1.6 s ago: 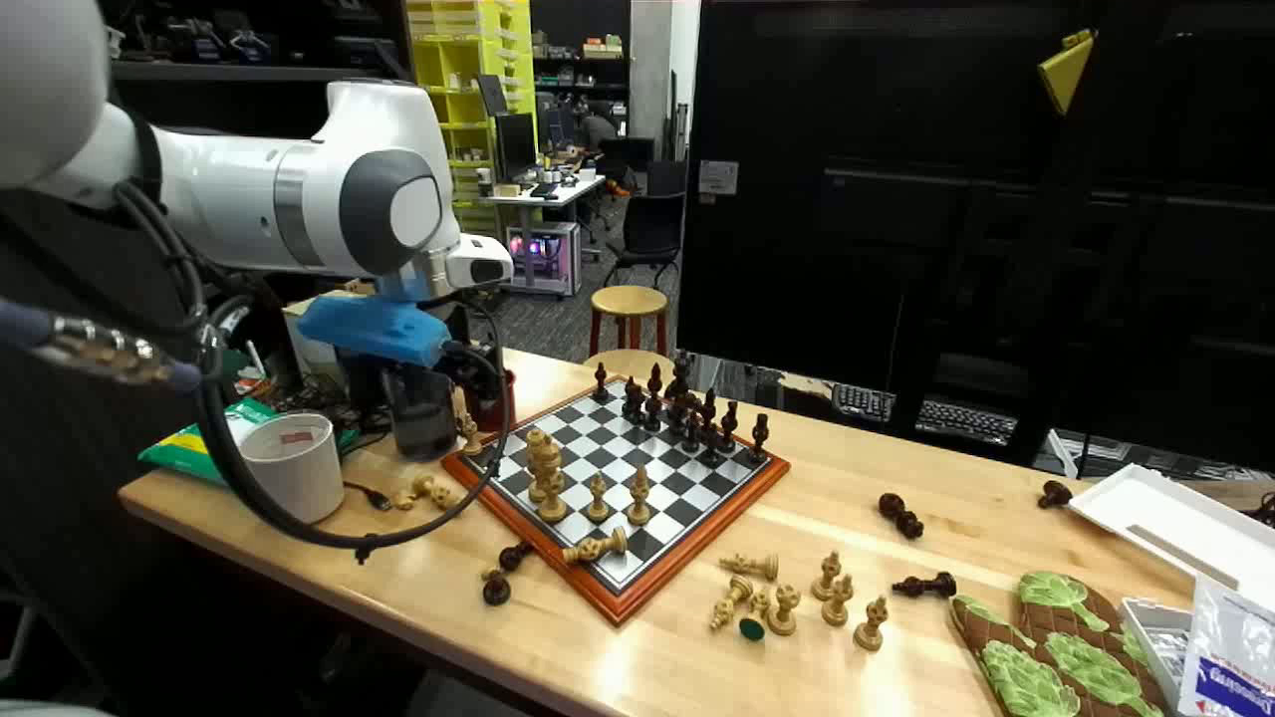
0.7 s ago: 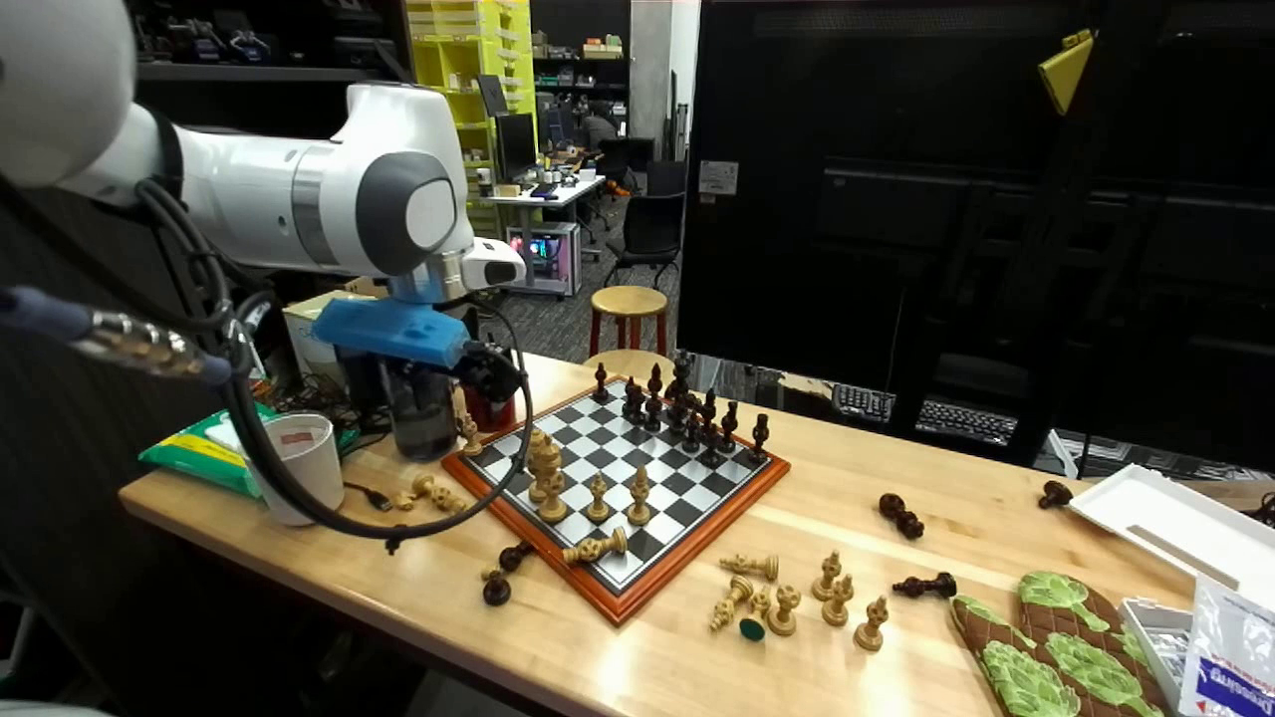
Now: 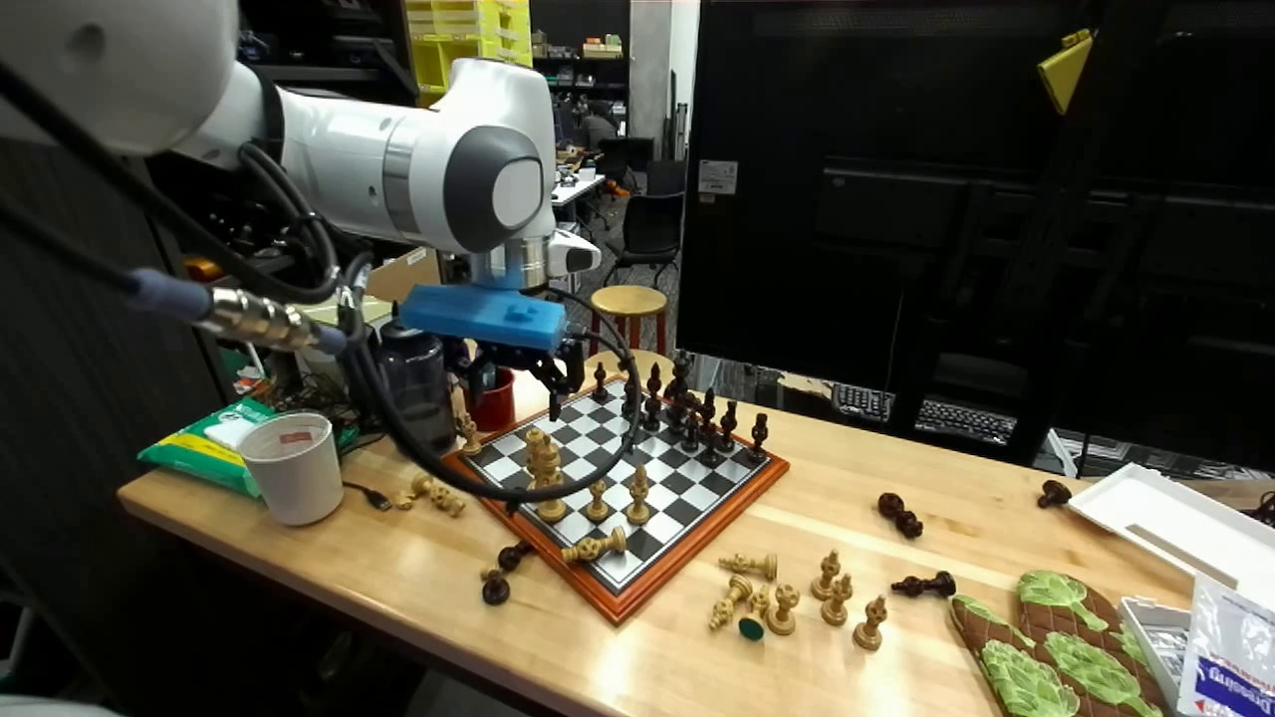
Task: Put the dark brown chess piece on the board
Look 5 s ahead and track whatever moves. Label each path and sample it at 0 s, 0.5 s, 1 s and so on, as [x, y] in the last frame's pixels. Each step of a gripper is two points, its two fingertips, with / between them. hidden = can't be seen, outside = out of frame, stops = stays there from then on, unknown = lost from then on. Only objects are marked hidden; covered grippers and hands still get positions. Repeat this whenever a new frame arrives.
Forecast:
gripper: [554, 420]/[484, 408] [559, 419]/[488, 406] [559, 423]/[488, 412] [571, 416]/[496, 414] [566, 387]/[499, 385] [571, 383]/[505, 381] [586, 372]/[523, 372] [628, 351]/[572, 353] [626, 354]/[570, 356] [644, 354]/[594, 356] [648, 345]/[606, 348]

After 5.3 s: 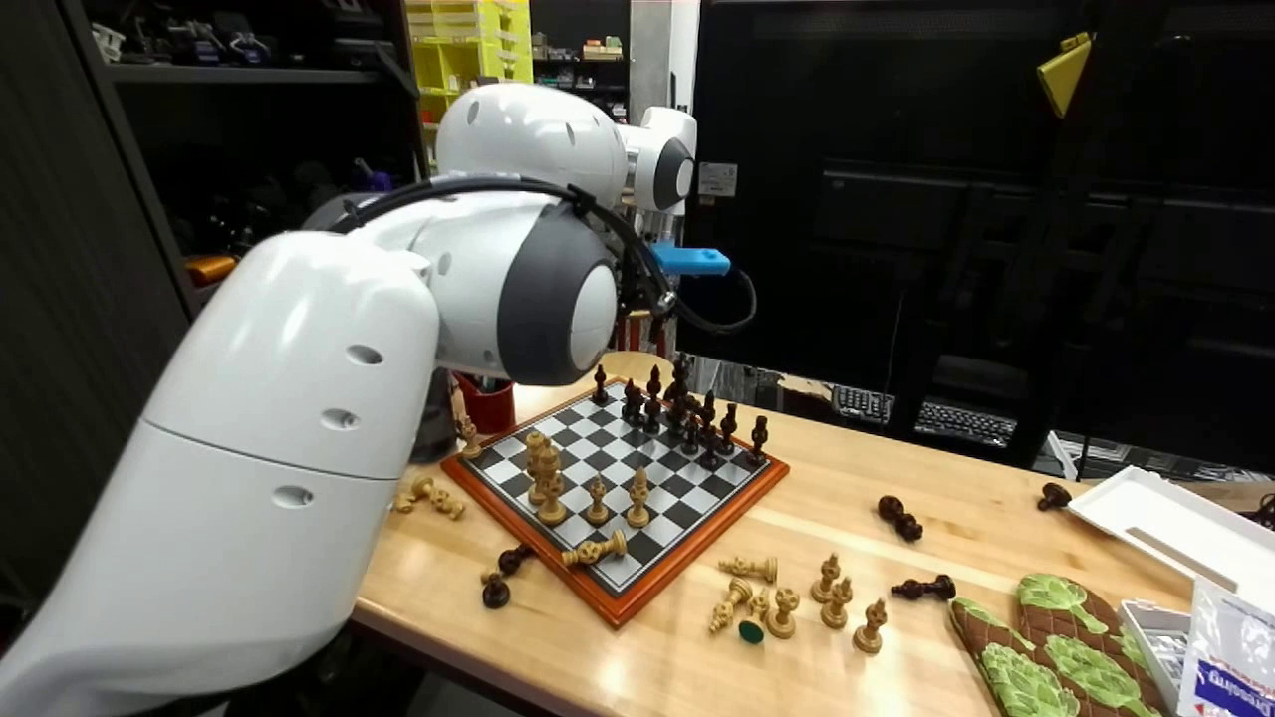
gripper: [652, 343]/[611, 348] [664, 347]/[625, 355] [670, 342]/[632, 352] [672, 348]/[634, 358] [674, 350]/[638, 362] [691, 354]/[657, 368] [694, 362]/[659, 376] [695, 364]/[661, 379] [696, 372]/[662, 386] stops

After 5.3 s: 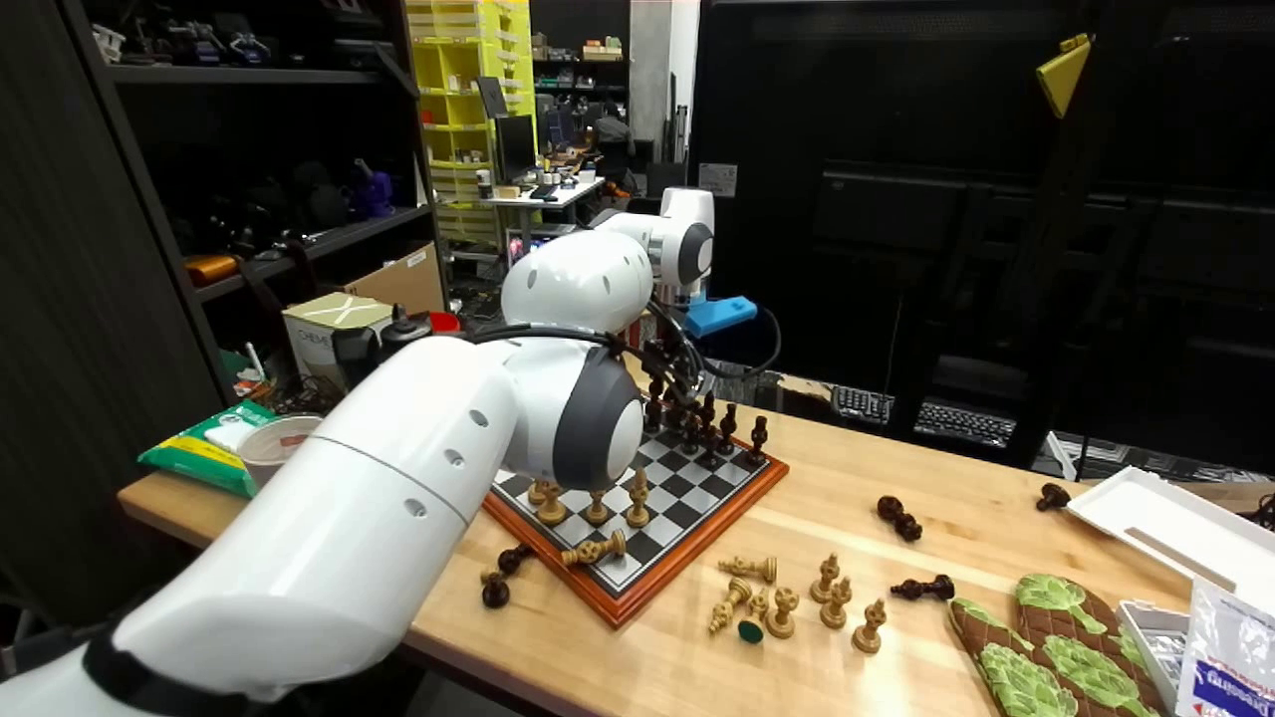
dark brown chess piece: [685, 402] [685, 402] [685, 402] [685, 402] [683, 402] [680, 400] [672, 387] [664, 365] [649, 336] [629, 313] [606, 295]
gripper: [693, 377]/[660, 391] [690, 385]/[656, 398] [686, 390]/[653, 403] [675, 390]/[658, 397] [673, 392]/[661, 397] [671, 390]/[660, 395] [670, 373]/[658, 379] [671, 357]/[660, 363] [660, 339]/[649, 345] [644, 317]/[630, 321] [604, 316]/[588, 315]

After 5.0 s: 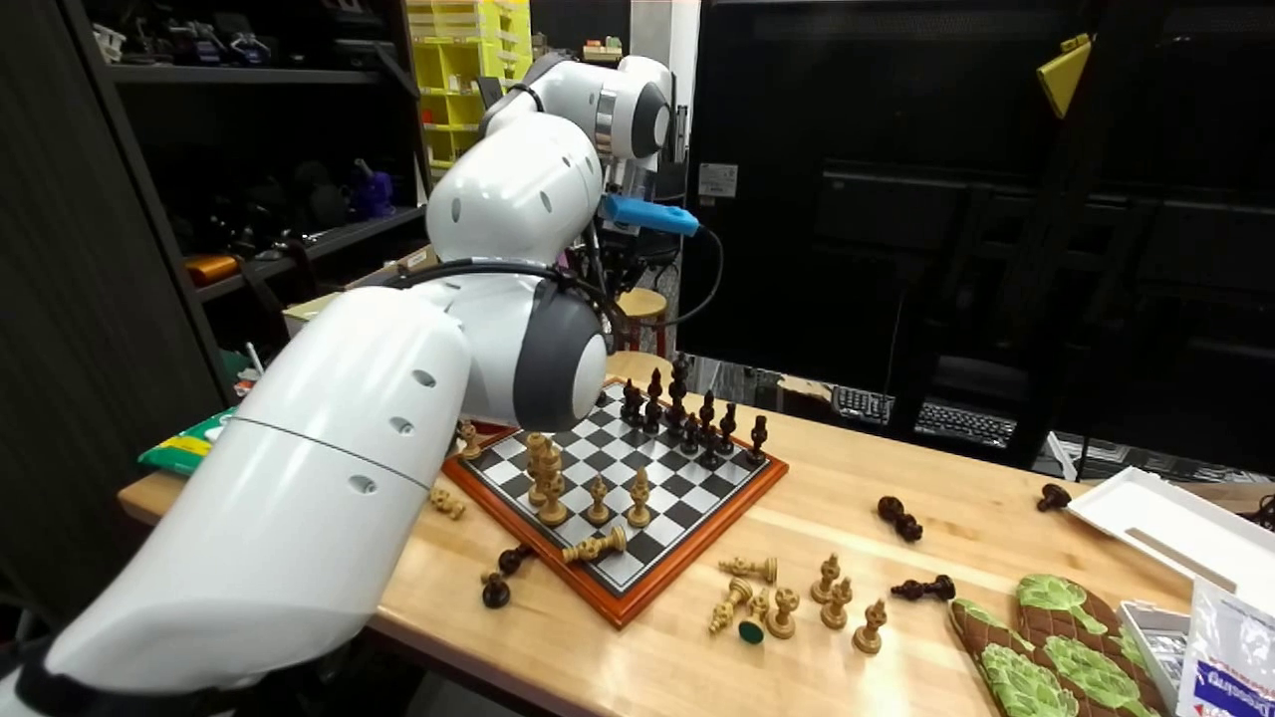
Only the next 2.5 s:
gripper: [604, 316]/[588, 315] [590, 314]/[573, 309] [583, 318]/[567, 309] [592, 319]/[566, 304] stops

